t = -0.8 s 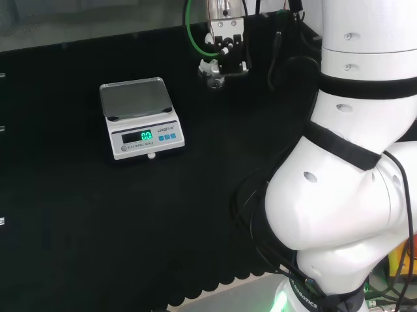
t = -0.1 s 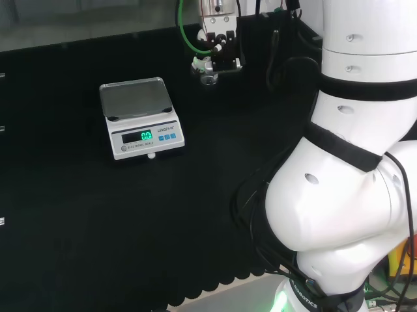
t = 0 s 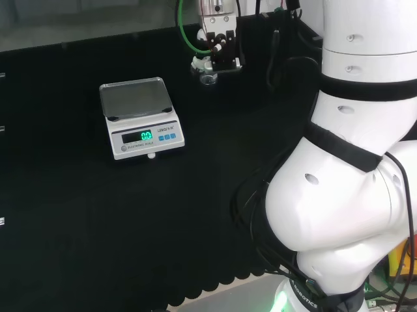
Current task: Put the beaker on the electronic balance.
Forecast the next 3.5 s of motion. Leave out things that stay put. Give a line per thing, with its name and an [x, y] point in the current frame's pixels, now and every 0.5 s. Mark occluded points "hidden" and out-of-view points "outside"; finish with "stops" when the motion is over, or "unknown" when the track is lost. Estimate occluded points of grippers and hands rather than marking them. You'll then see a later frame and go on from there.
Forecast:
clear glass beaker: [208, 70] [194, 67] [173, 70] [155, 76] [143, 87] [139, 92] [137, 91] [136, 90]
robot's hand: [201, 65] [186, 62] [165, 65] [146, 71] [134, 84] [129, 90] [116, 78] [108, 69]

